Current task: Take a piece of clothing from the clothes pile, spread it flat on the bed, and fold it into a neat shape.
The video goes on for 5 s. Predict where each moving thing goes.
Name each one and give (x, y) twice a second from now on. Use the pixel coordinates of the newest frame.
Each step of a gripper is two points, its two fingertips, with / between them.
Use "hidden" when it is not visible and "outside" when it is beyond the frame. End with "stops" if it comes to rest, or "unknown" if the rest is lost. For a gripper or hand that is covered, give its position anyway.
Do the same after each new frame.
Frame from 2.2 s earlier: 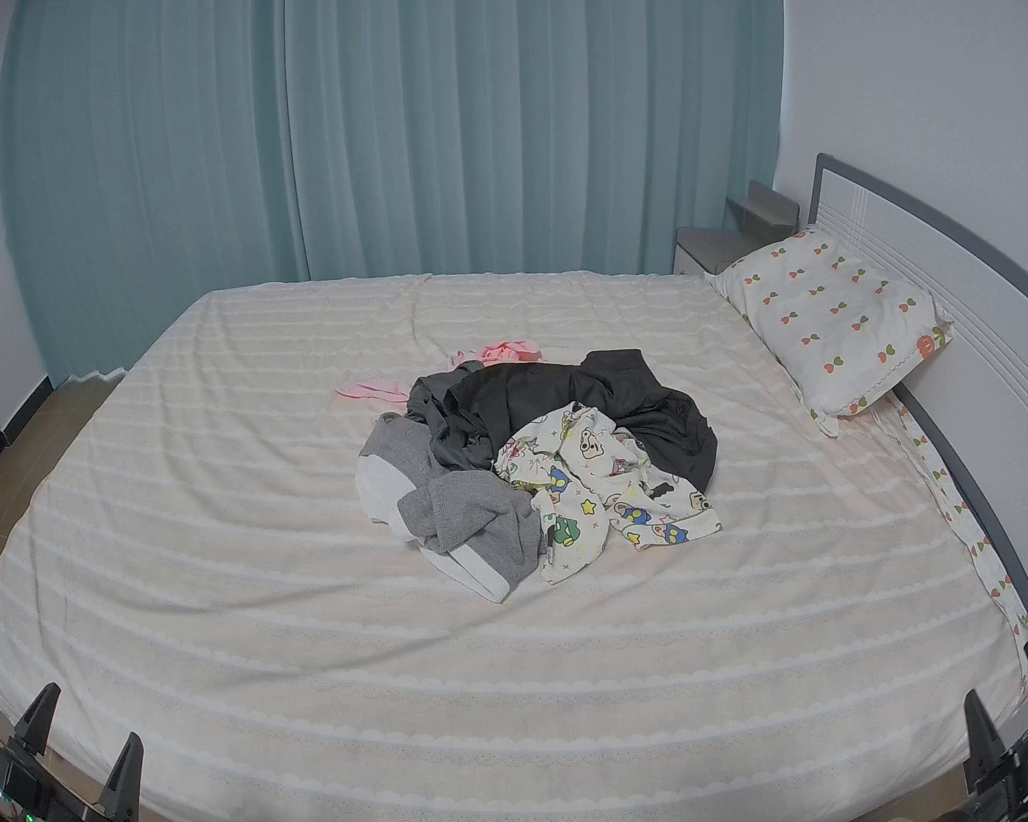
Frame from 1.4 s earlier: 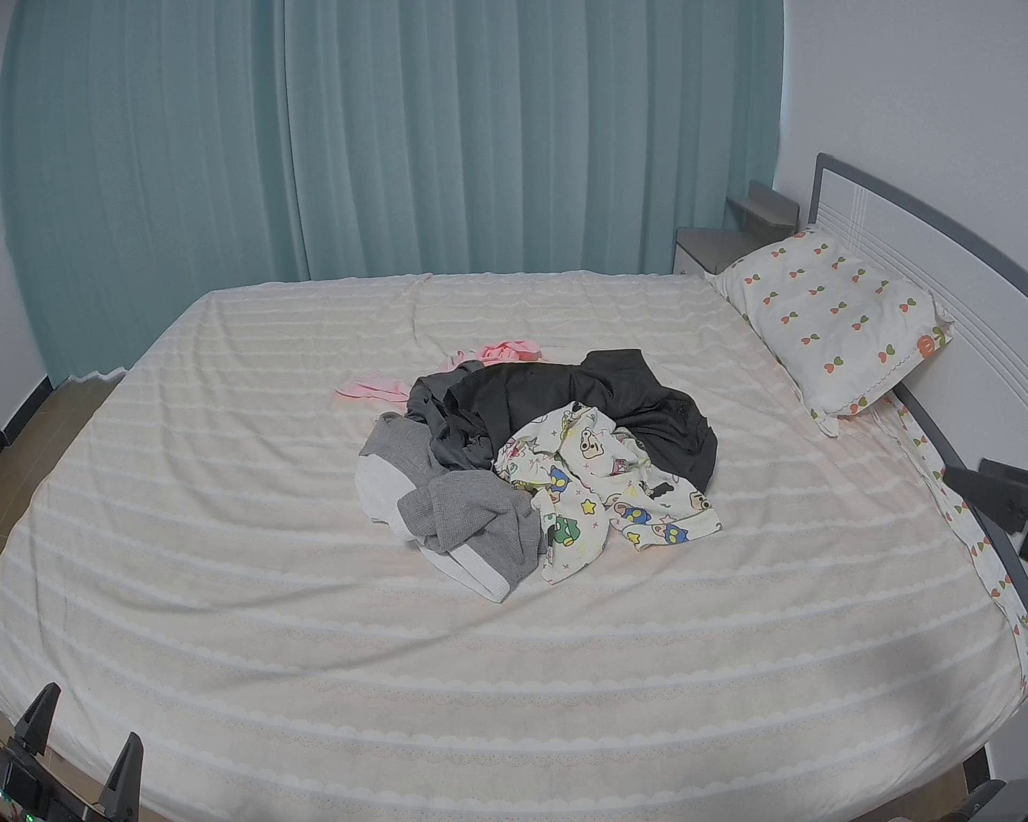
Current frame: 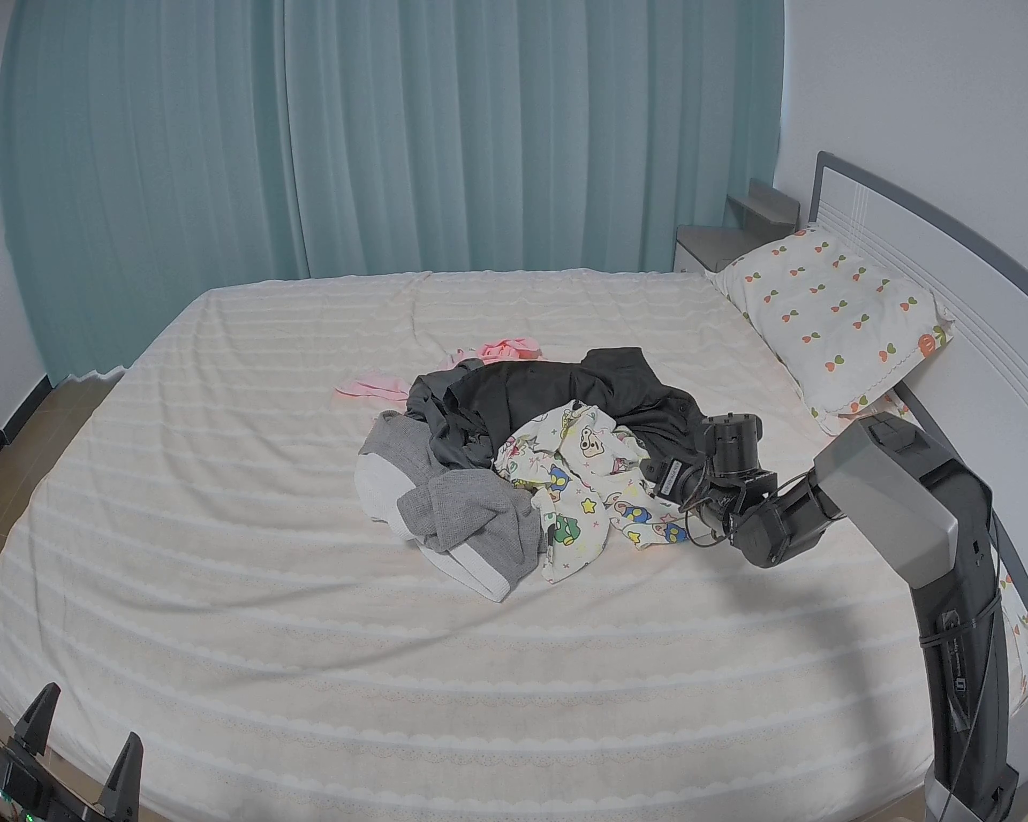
white cartoon-print pajama shirt: (596, 486) (596, 486) (593, 486) (589, 486) (588, 487) (593, 496) (607, 515) (615, 534) (618, 550) (620, 565) (620, 564)
robot's right gripper: (647, 470)/(704, 493) (643, 499)/(700, 514) (629, 524)/(688, 530) (645, 533)/(660, 533) (657, 533)/(660, 533) (677, 570)/(680, 570) (704, 632)/(707, 632) (677, 714)/(679, 712) (633, 716)/(691, 687) (668, 668)/(724, 650) (635, 683)/(688, 663)

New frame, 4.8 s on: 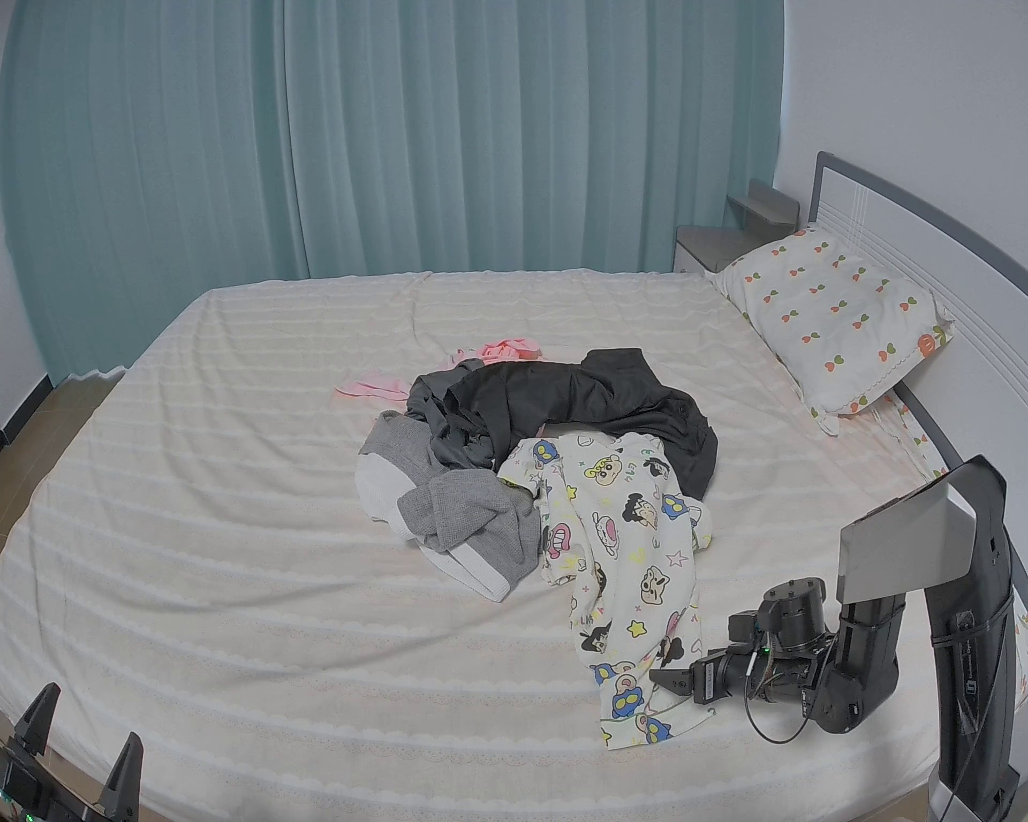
white cartoon-print pajama shirt: (620, 565) (620, 563) (625, 556) (633, 546) (641, 536) (639, 534) (621, 545) (603, 556) stops
robot's left gripper: (59, 688)/(135, 735) (59, 688)/(134, 735) (59, 688)/(135, 735) (51, 679)/(127, 730) (45, 565)/(100, 646) (279, 556)/(352, 621) (471, 606)/(555, 644) (473, 610)/(556, 631) (464, 580)/(547, 588) (481, 586)/(560, 591) (489, 642)/(562, 650)
robot's right gripper: (648, 673)/(705, 655) (659, 673)/(663, 672) (674, 630)/(677, 629) (715, 521)/(717, 521) (701, 418)/(703, 418) (675, 363)/(677, 364) (622, 380)/(624, 381) (603, 396)/(605, 397) (603, 398)/(605, 399) (602, 398)/(605, 399) (609, 391)/(611, 392)

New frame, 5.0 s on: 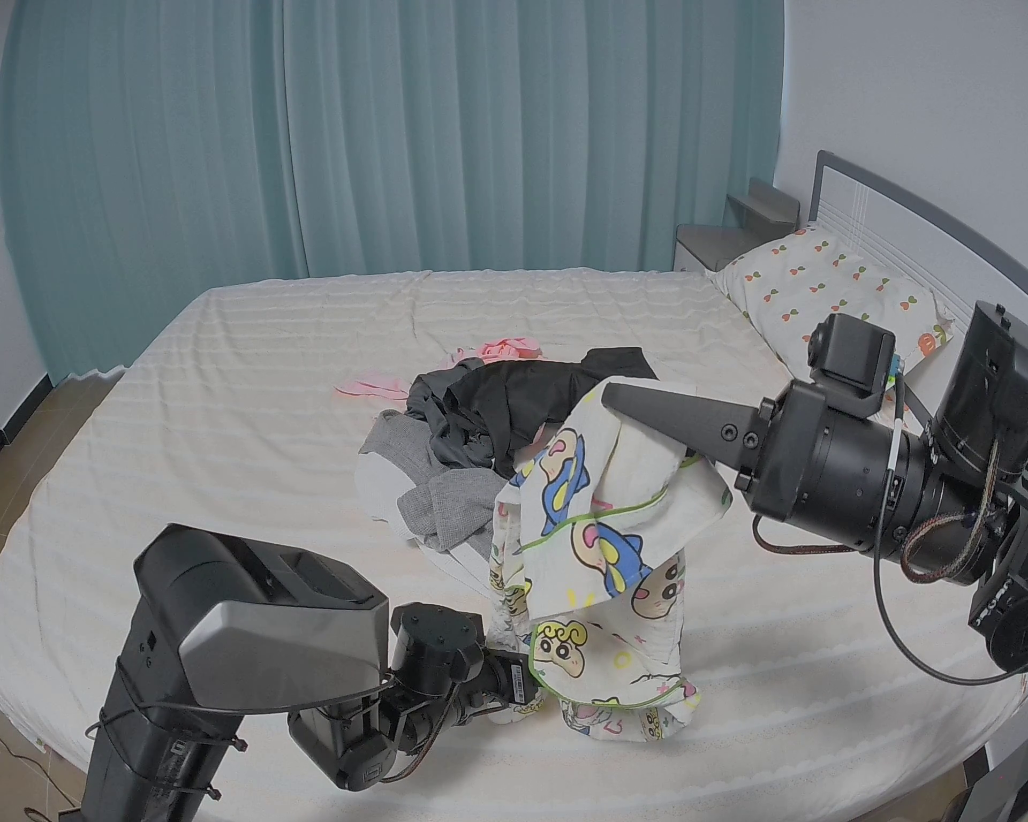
white cartoon-print pajama shirt: (602, 559) (604, 559) (623, 562) (636, 528) (596, 426) (591, 414) (591, 468) (601, 456) (586, 483) (578, 482) (574, 485)
robot's left gripper: (489, 642)/(562, 650) (521, 659)/(527, 660) (480, 652)/(483, 652) (420, 483)/(423, 482) (377, 333)/(381, 331) (352, 313)/(356, 311) (356, 371)/(360, 368) (358, 394)/(362, 392) (332, 402)/(335, 400) (325, 406)/(329, 403) (318, 406)/(321, 403)
robot's right gripper: (609, 391)/(611, 392) (620, 389)/(622, 391) (670, 390)/(672, 391) (736, 339)/(738, 341) (756, 189)/(757, 192) (792, 148)/(793, 151) (768, 240)/(769, 243) (769, 233)/(770, 236) (771, 232)/(773, 235) (766, 232)/(767, 236) (751, 236)/(753, 239)

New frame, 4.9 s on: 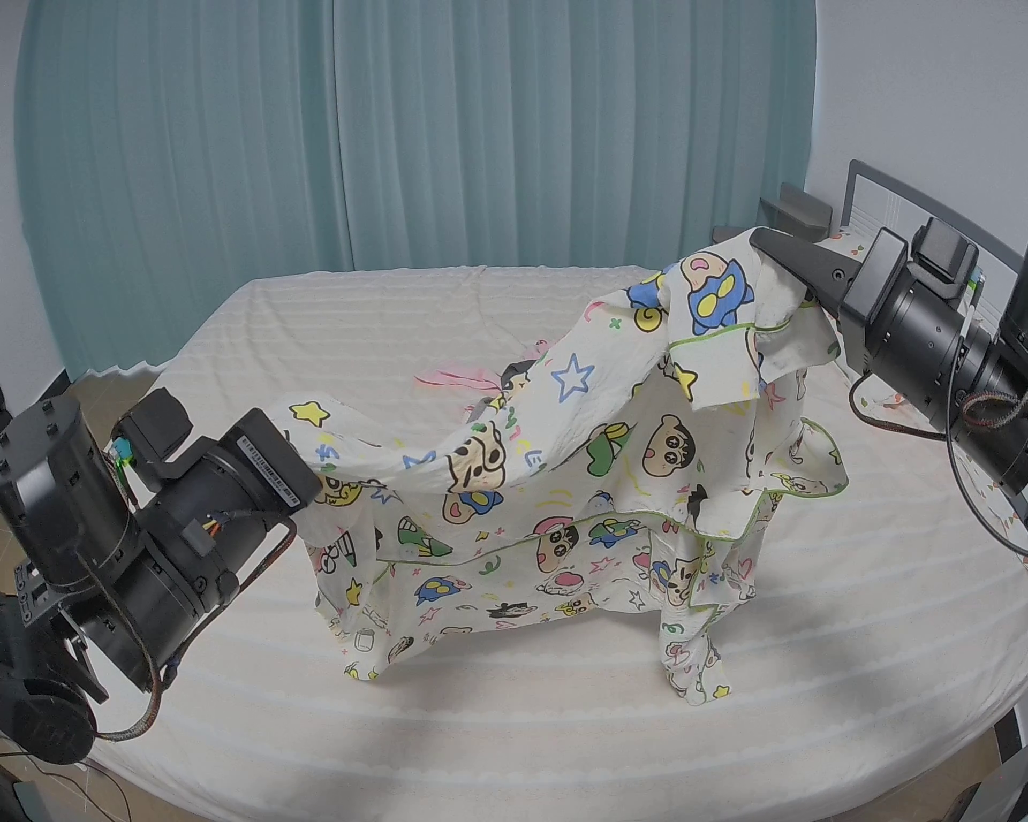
white cartoon-print pajama shirt: (575, 483) (569, 493) (564, 496) (566, 510) (573, 527) (582, 546) (591, 565) (575, 576) (556, 592) (535, 614) (519, 635)
robot's left gripper: (320, 407)/(324, 405) (309, 403)/(313, 400) (308, 410)/(312, 408) (317, 433)/(320, 430) (312, 429)/(315, 427) (257, 407)/(260, 405) (231, 467)/(234, 466) (280, 498)/(284, 496) (309, 442)/(313, 440) (356, 464)/(359, 463) (367, 492)/(370, 491)
robot's right gripper: (755, 235)/(757, 238) (745, 240)/(746, 243) (738, 265)/(740, 268) (734, 288)/(736, 291) (758, 290)/(760, 293) (843, 271)/(843, 274) (884, 312)/(882, 315) (808, 390)/(809, 391) (774, 386)/(776, 387) (726, 423)/(728, 424) (673, 465)/(676, 465)

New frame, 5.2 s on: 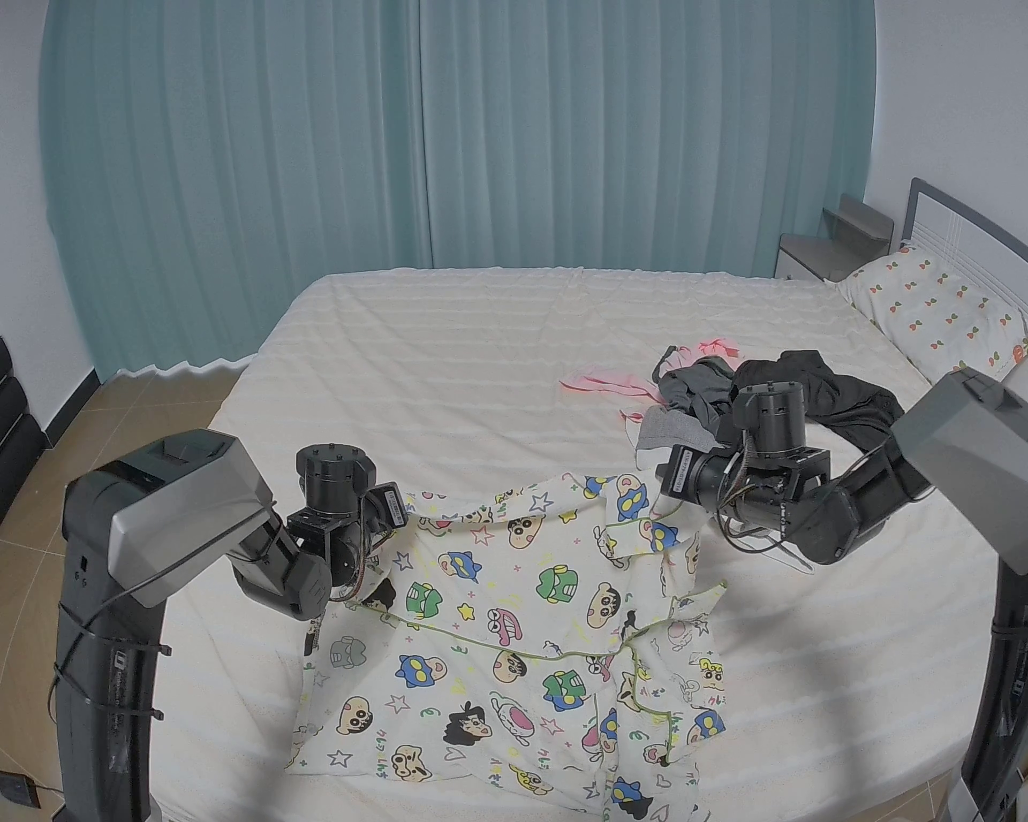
robot's left gripper: (361, 496)/(376, 492) (323, 514)/(381, 495) (287, 505)/(343, 485) (265, 503)/(319, 482) (258, 503)/(310, 472) (280, 564)/(319, 512) (302, 581)/(331, 522) (299, 585)/(327, 528) (300, 595)/(328, 538) (297, 599)/(326, 543) (303, 612)/(336, 560)
robot's right gripper: (654, 471)/(662, 474) (614, 442)/(656, 485) (650, 451)/(682, 502) (660, 479)/(706, 517) (681, 524)/(733, 547) (689, 619)/(740, 627) (670, 636)/(723, 639) (663, 637)/(716, 641) (689, 634)/(691, 634) (719, 623)/(721, 624) (771, 617)/(774, 617)

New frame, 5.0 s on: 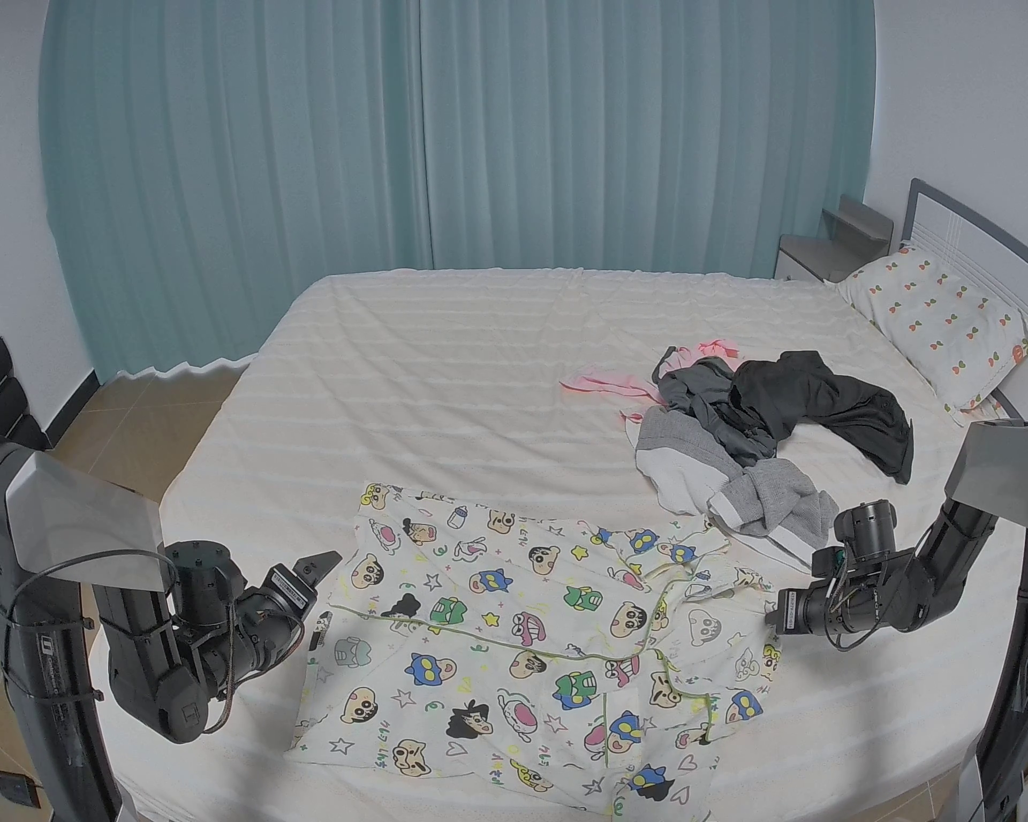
white cartoon-print pajama shirt: (532, 649) (538, 650) (538, 650) (538, 650) (538, 650) (538, 650) (542, 650) (552, 650) (555, 653) (555, 648) (554, 639)
robot's left gripper: (303, 612)/(336, 560) (309, 624)/(346, 575) (317, 654)/(360, 612) (318, 658)/(361, 616) (317, 658)/(361, 616) stops
robot's right gripper: (771, 617)/(774, 617) (772, 611)/(790, 612) (747, 621)/(801, 629) (757, 636)/(811, 646) (777, 630)/(829, 642) (734, 638)/(792, 639) (766, 635)/(769, 635) (810, 606)/(812, 606) (800, 587)/(827, 588) (767, 642)/(824, 638) (716, 721)/(780, 707)

